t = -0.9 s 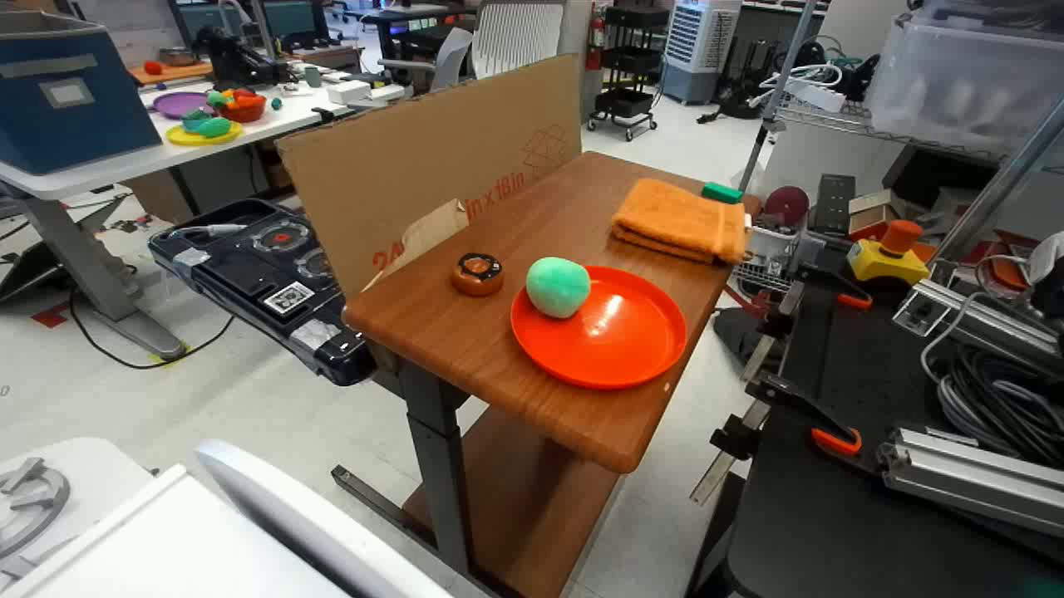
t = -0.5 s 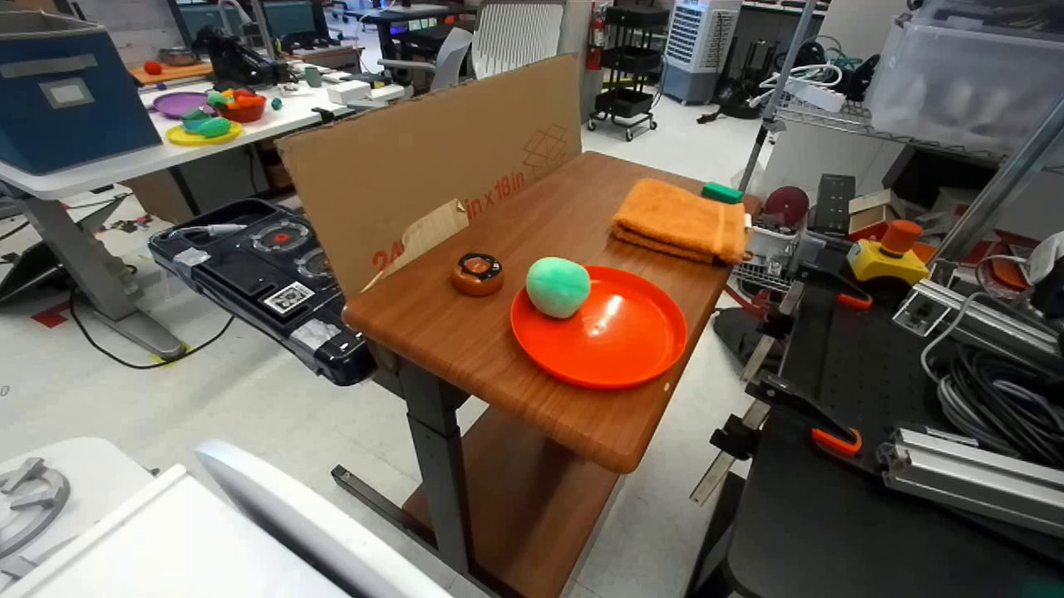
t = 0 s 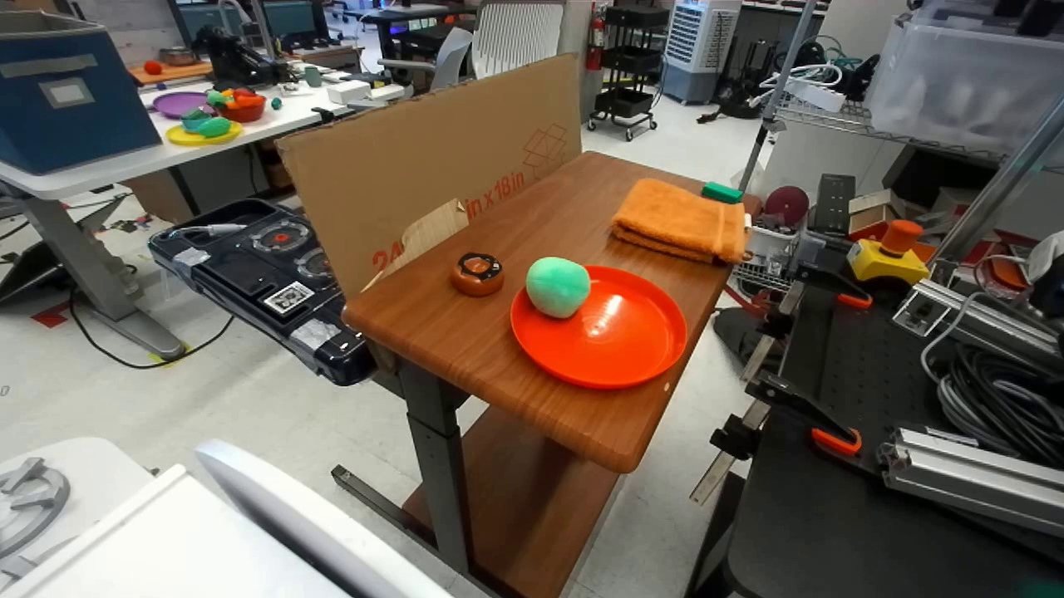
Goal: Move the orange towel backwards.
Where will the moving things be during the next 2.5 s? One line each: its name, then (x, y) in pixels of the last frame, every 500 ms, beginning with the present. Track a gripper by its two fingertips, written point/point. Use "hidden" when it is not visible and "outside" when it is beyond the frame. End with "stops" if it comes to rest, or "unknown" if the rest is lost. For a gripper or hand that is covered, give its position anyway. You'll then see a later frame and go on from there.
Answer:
orange towel: (680, 219) (680, 219) (680, 219) (673, 217) (645, 207) (598, 189)
robot gripper: outside (841, 40)/(859, 32) (734, 159)/(758, 136) (680, 213)/(712, 190) (637, 207)/(680, 194) (592, 188)/(640, 176)

